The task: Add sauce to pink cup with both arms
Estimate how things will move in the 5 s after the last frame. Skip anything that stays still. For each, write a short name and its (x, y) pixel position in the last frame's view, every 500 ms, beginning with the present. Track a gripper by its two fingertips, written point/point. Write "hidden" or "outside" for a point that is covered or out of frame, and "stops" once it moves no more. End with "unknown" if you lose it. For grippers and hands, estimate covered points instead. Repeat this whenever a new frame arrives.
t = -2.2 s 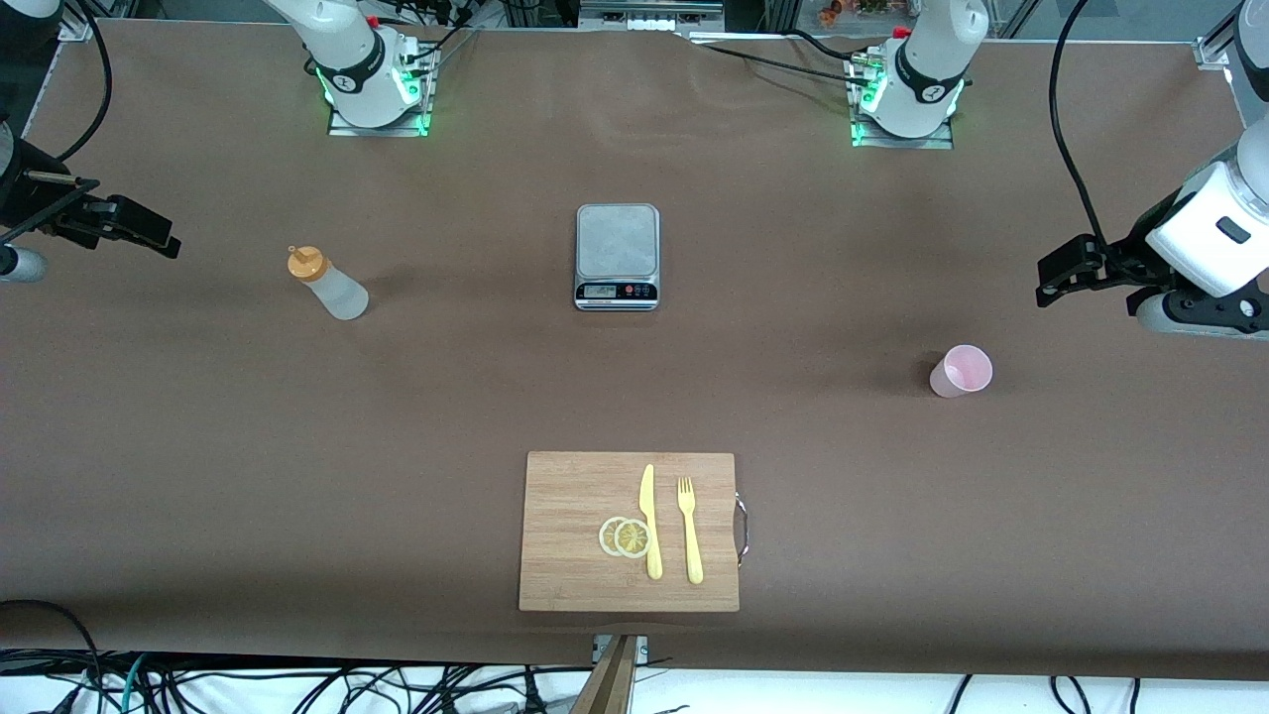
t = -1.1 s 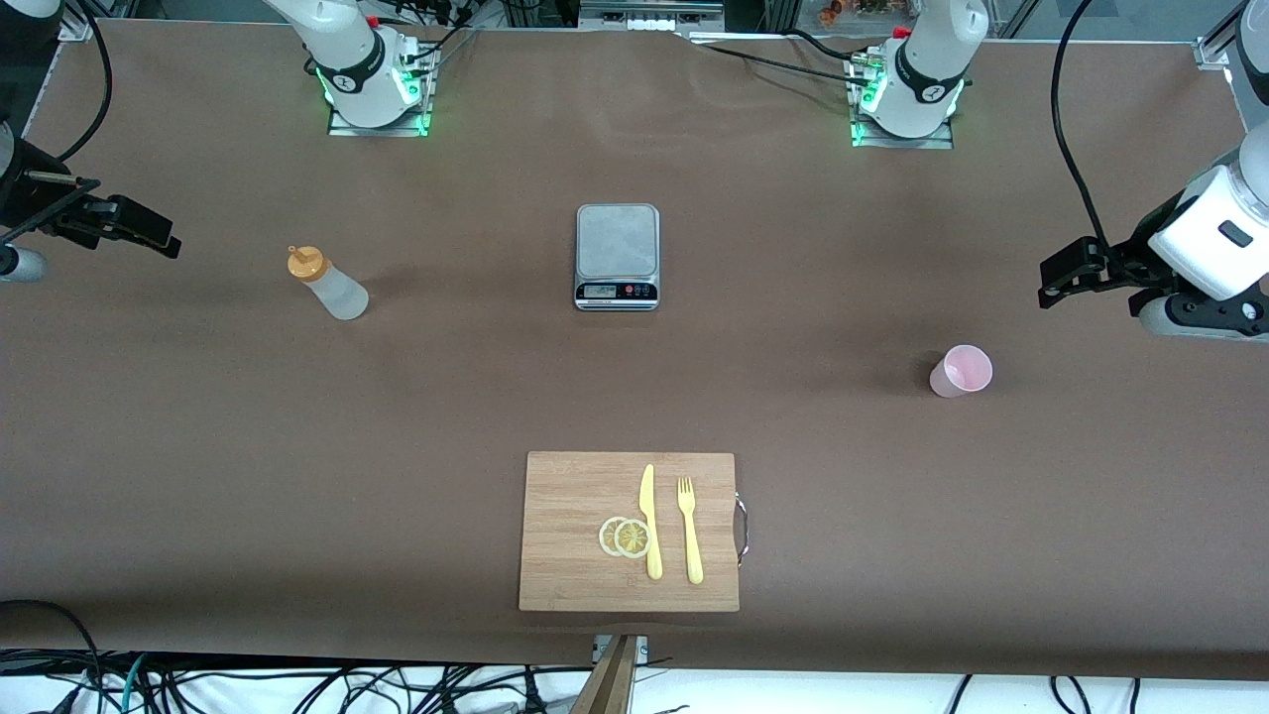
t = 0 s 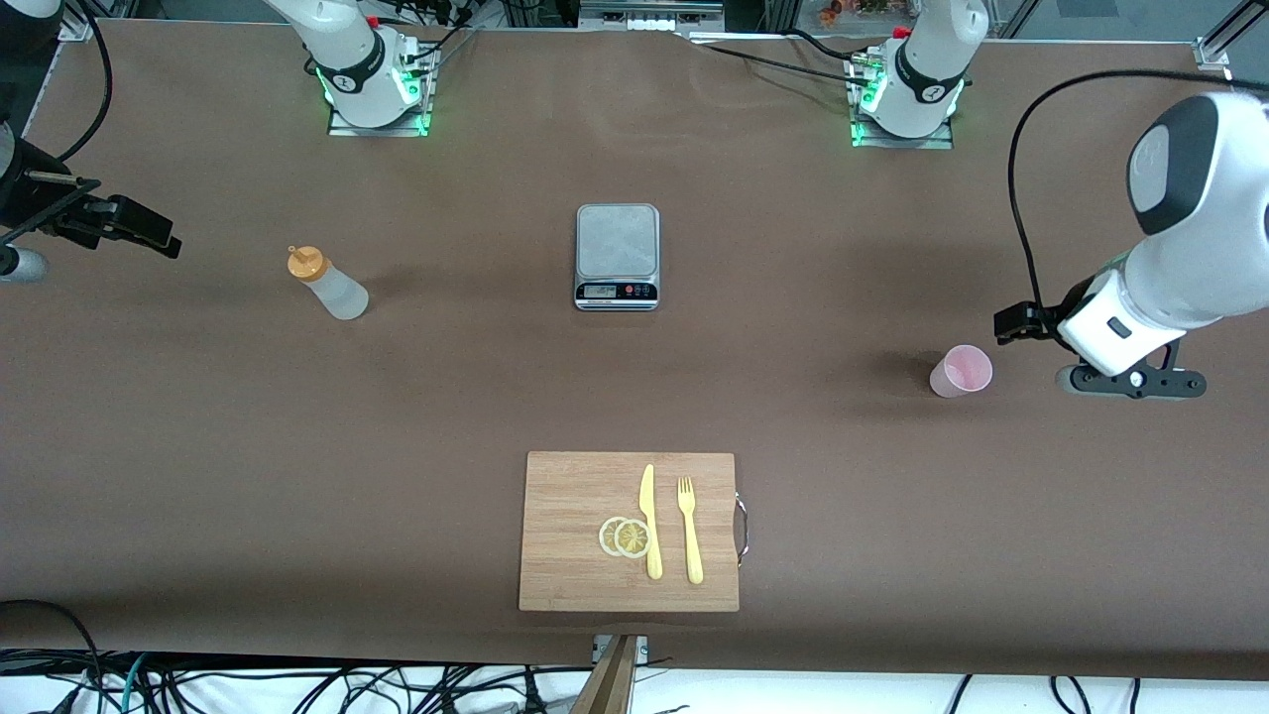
pink cup: (962, 371) (962, 371) (962, 371) (962, 371) (961, 370) (950, 366) (899, 363) (793, 311) (686, 258) (622, 230) (621, 236)
robot's left gripper: (1002, 337)/(1073, 341) (1003, 358)/(1065, 360) (978, 360)/(1034, 365) (964, 357)/(1015, 362) (969, 360)/(991, 362) (976, 366)/(979, 366) (923, 364)/(924, 364) (773, 298)/(775, 298) (674, 233)/(676, 233) (638, 221)/(640, 221) (636, 229)/(641, 228)

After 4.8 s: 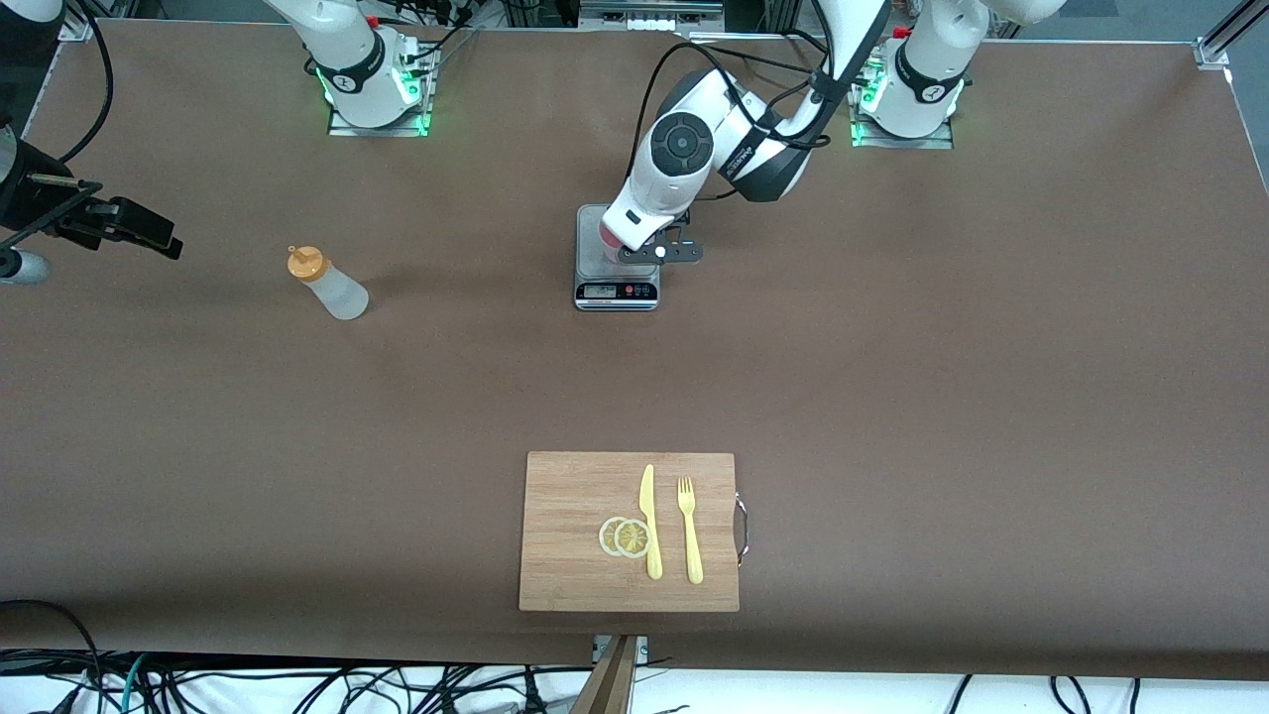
robot's left gripper: (638, 227)/(640, 227) (622, 231)/(648, 231) (632, 231)/(690, 227) (781, 287)/(849, 281) (990, 320)/(1056, 306) (1077, 281)/(1150, 280) (1032, 263)/(1108, 270) stops
robot's right gripper: (101, 243)/(175, 252) (101, 243)/(175, 252) (150, 255)/(215, 245) (173, 280)/(199, 230) (218, 283)/(209, 225) (281, 287)/(258, 235) (313, 293)/(288, 245) (326, 297)/(300, 252) (334, 302)/(310, 257) stops

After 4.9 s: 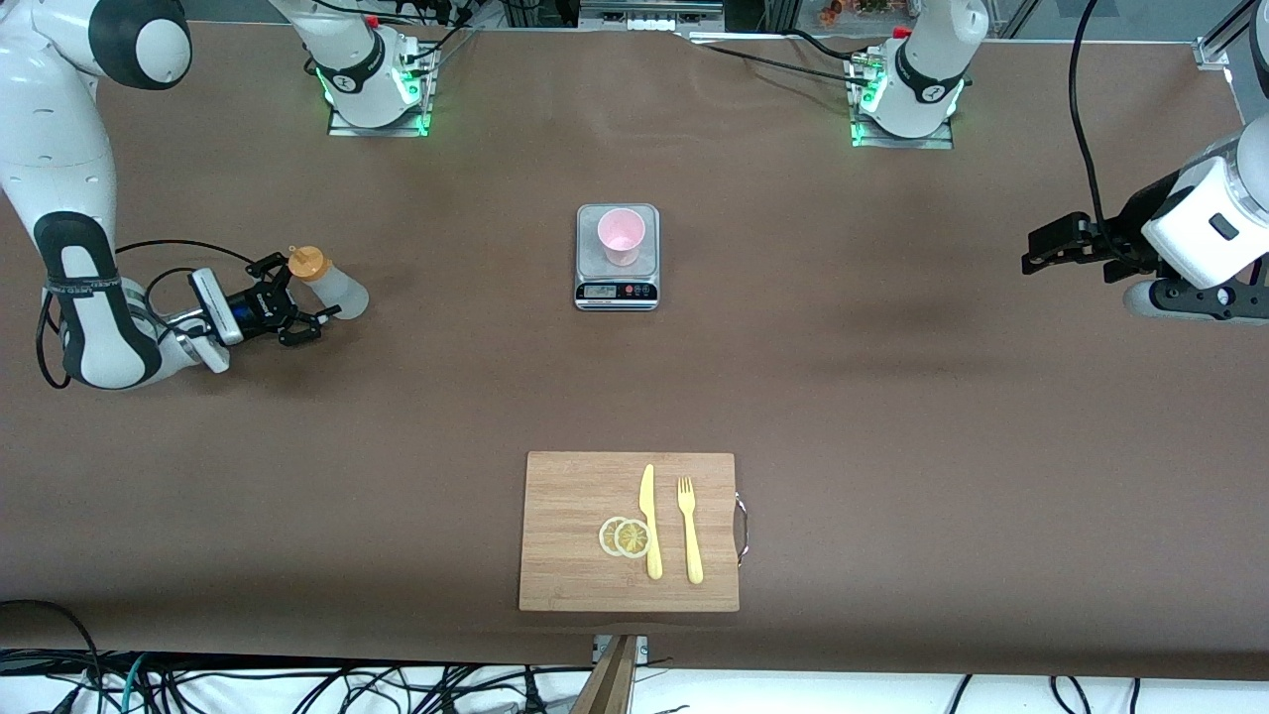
sauce bottle with orange cap: (329, 284) (329, 282) (328, 285) (326, 291) (330, 301) (334, 307) (339, 306) (343, 304) (357, 293) (374, 284) (384, 277)
robot's right gripper: (338, 305)/(317, 260) (342, 297)/(326, 264) (342, 296)/(328, 267) (338, 305)/(322, 275) (346, 317)/(327, 284) (347, 321)/(328, 287) (355, 316)/(334, 284) (357, 322)/(338, 288) (369, 307)/(354, 271) (392, 295)/(381, 267) (399, 287)/(389, 260)

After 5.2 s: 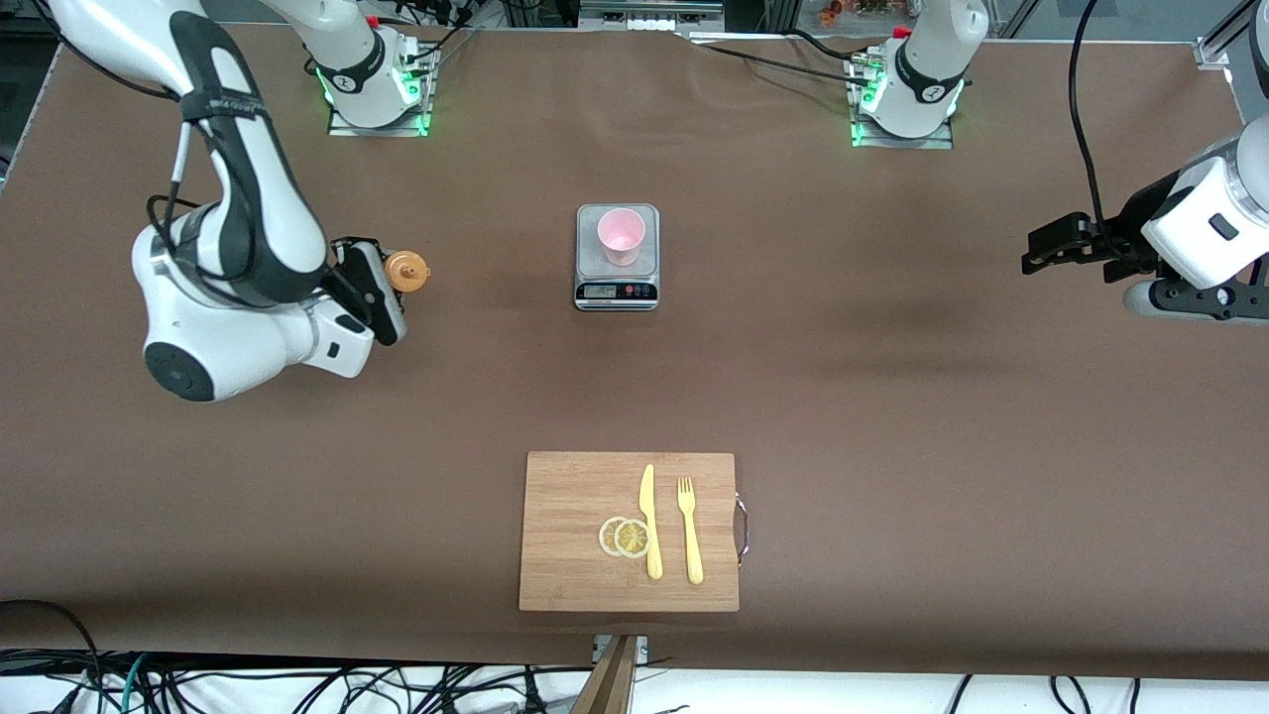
sauce bottle with orange cap: (393, 274) (428, 256) hidden hidden (472, 233) (505, 224) (502, 228) (512, 228) (523, 236) stops
robot's right gripper: (407, 283)/(397, 256) (430, 273)/(420, 246) (442, 268)/(434, 240) (458, 258)/(451, 230) (473, 251)/(468, 223) (505, 237)/(502, 210) (498, 242)/(496, 216) (509, 242)/(506, 215) stops

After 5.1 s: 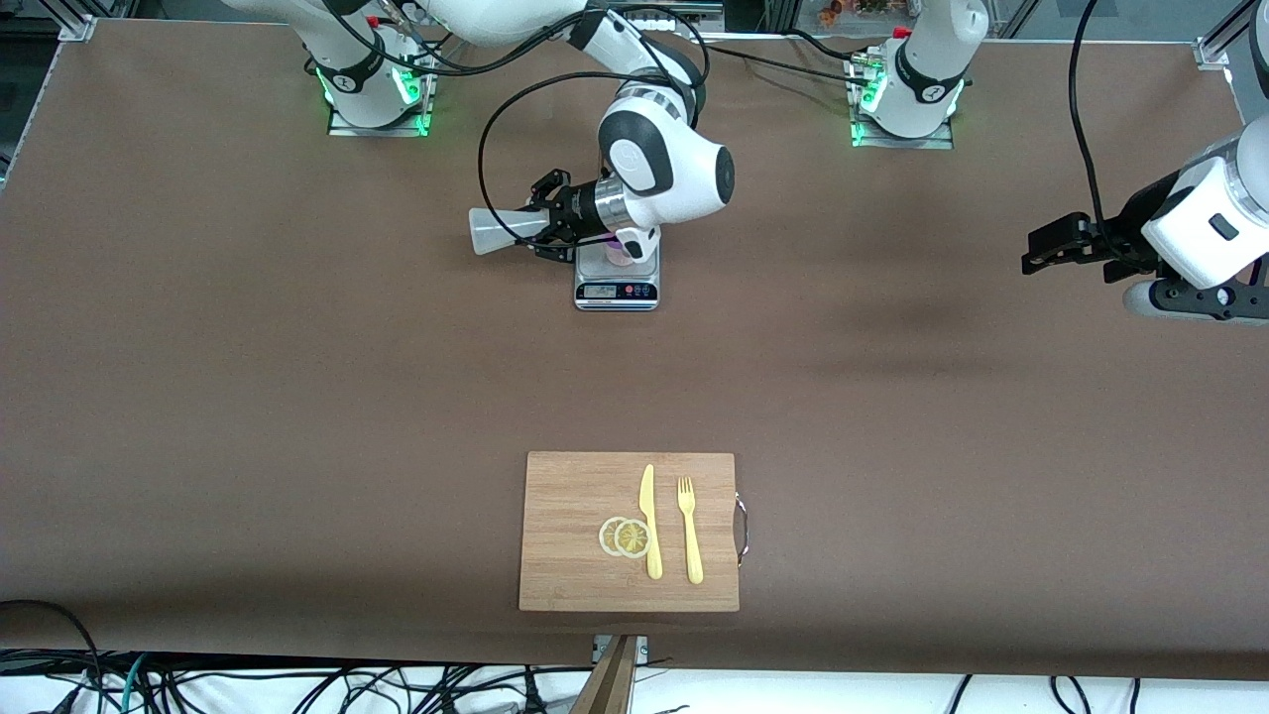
sauce bottle with orange cap: (523, 226) (527, 221) (529, 225) (528, 236) (526, 249) (514, 268) hidden (426, 291) (399, 288) (381, 290) (381, 290)
robot's right gripper: (517, 242)/(516, 215) (520, 236)/(518, 210) (522, 242)/(520, 215) (522, 250)/(520, 223) (528, 263)/(527, 235) (506, 284)/(503, 255) (471, 296)/(464, 267) (435, 308)/(424, 282) (410, 296)/(397, 273) (393, 296)/(380, 274) (393, 304)/(380, 282)

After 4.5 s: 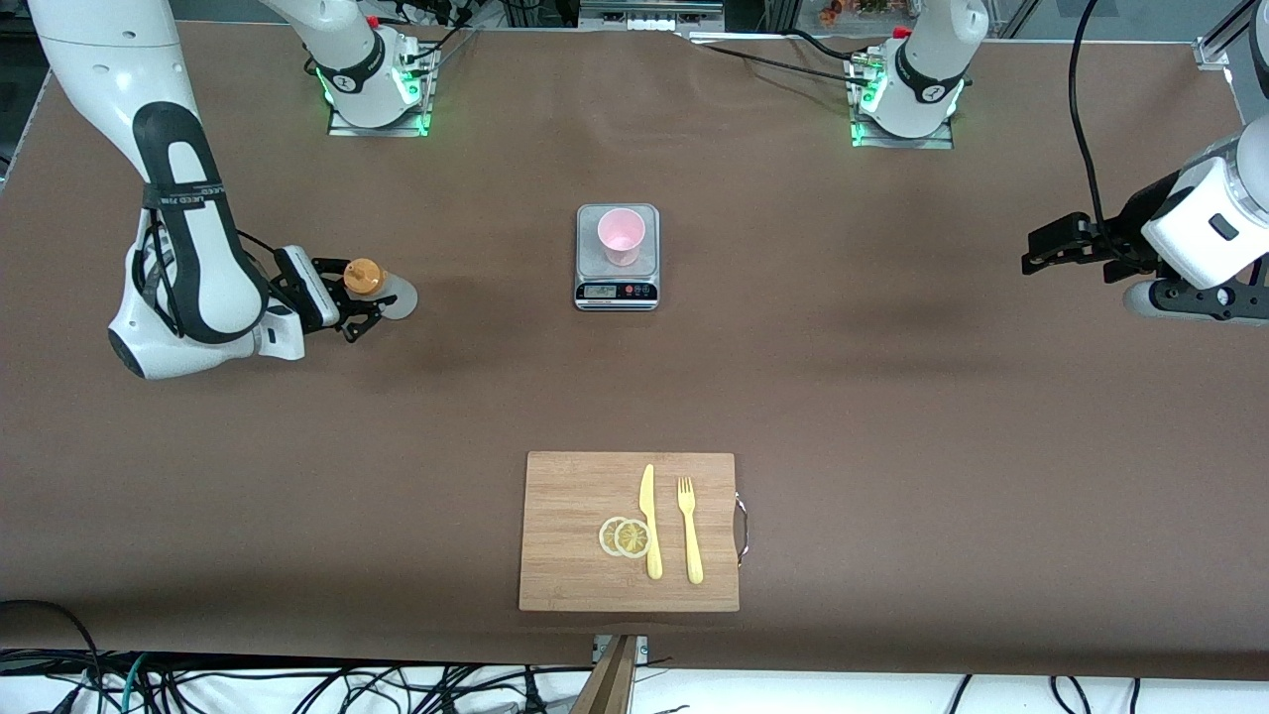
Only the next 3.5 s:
robot's right gripper: (392, 297)/(380, 275) (393, 304)/(380, 282) (395, 315)/(370, 271) (349, 315)/(323, 269) (262, 312)/(253, 254) (247, 300)/(277, 248) (207, 289)/(270, 268) (134, 275)/(210, 272)

